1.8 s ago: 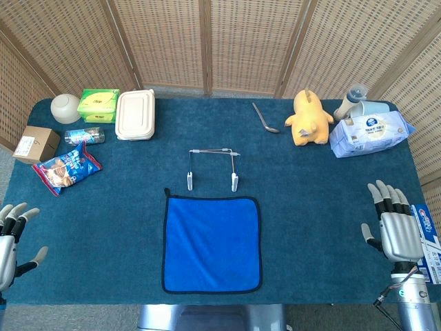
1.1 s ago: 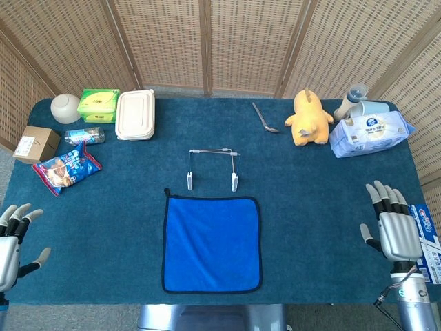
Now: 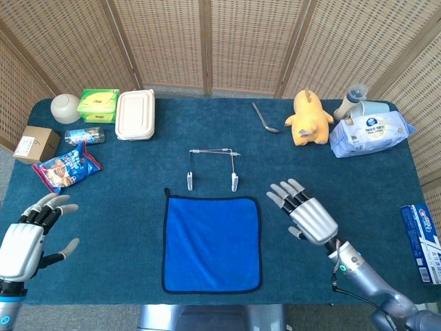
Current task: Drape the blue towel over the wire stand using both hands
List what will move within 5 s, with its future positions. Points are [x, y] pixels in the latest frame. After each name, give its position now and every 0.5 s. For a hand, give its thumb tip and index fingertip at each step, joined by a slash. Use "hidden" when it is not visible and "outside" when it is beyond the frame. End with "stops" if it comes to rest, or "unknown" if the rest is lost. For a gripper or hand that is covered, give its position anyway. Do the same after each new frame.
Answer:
left robot hand: [77, 240]/[77, 206] [80, 241]/[80, 208] [77, 243]/[77, 210] [74, 244]/[74, 211] [72, 244]/[72, 211] [70, 244]/[69, 211] [68, 245]/[66, 213] [75, 244]/[78, 214] [104, 241]/[116, 215] [134, 240]/[152, 219] [147, 244]/[165, 224]
right robot hand: [290, 228]/[268, 193] [276, 238]/[247, 209] [270, 242]/[240, 215] [264, 241]/[233, 217] [257, 241]/[225, 218] [249, 242]/[217, 220] [243, 241]/[224, 229] [242, 239]/[232, 234] stops

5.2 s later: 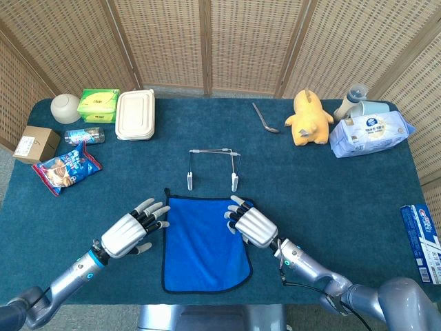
blue towel: [207, 244] [207, 244] [207, 243] [207, 243] [209, 243] [210, 241] [212, 241] [212, 240] [212, 239] [212, 237] [209, 228]
left robot hand: [150, 245]/[168, 224] [156, 242]/[174, 222] [161, 243]/[180, 223] [166, 241]/[184, 222] [172, 238]/[187, 223] [176, 235]/[191, 223] [183, 231]/[194, 224] [183, 229]/[187, 227] [182, 227]/[187, 226] [176, 225]/[181, 223] [167, 217]/[172, 214]
right robot hand: [243, 236]/[234, 233] [244, 235]/[235, 232] [245, 234]/[236, 231] [245, 233]/[237, 230] [247, 232]/[238, 229] [248, 230]/[240, 228] [249, 228]/[241, 226] [249, 226]/[242, 224] [249, 226]/[243, 224] [249, 225]/[242, 223] [252, 217]/[243, 212]

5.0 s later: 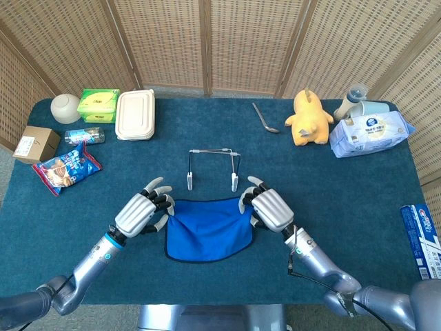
blue towel: [209, 228] [209, 209] [208, 186] [210, 163] [212, 150] [213, 149] [212, 151] [209, 152] [208, 153] [209, 154] [209, 157]
left robot hand: [167, 217]/[172, 214] [161, 199]/[167, 196] [159, 174]/[166, 170] [163, 147]/[169, 143] [166, 133]/[173, 129] [169, 131]/[175, 127] [169, 132]/[175, 129] [167, 132]/[172, 129] [165, 133]/[170, 130] [165, 135]/[170, 133] [163, 140]/[170, 135]
right robot hand: [252, 217]/[243, 212] [254, 199]/[245, 192] [254, 175]/[245, 167] [255, 150]/[246, 142] [256, 137]/[248, 129] [256, 135]/[248, 128] [253, 139]/[245, 132] [249, 141]/[242, 134] [249, 142]/[241, 136] [252, 144]/[243, 138] [254, 147]/[246, 141]

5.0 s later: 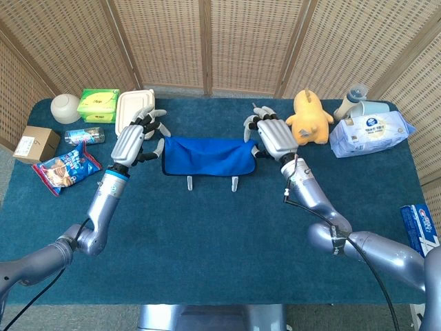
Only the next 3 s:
blue towel: [209, 157] [216, 163] stops
left robot hand: [163, 140]/[170, 135] [163, 148]/[167, 117] [158, 146]/[161, 112] [140, 152]/[142, 119] [78, 186]/[76, 157] [43, 229]/[40, 201] [27, 256]/[24, 231]
right robot hand: [254, 147]/[246, 141] [260, 154]/[247, 133] [269, 156]/[254, 125] [294, 158]/[278, 121] [317, 173]/[310, 136] [337, 197]/[335, 161] [357, 218]/[359, 183]

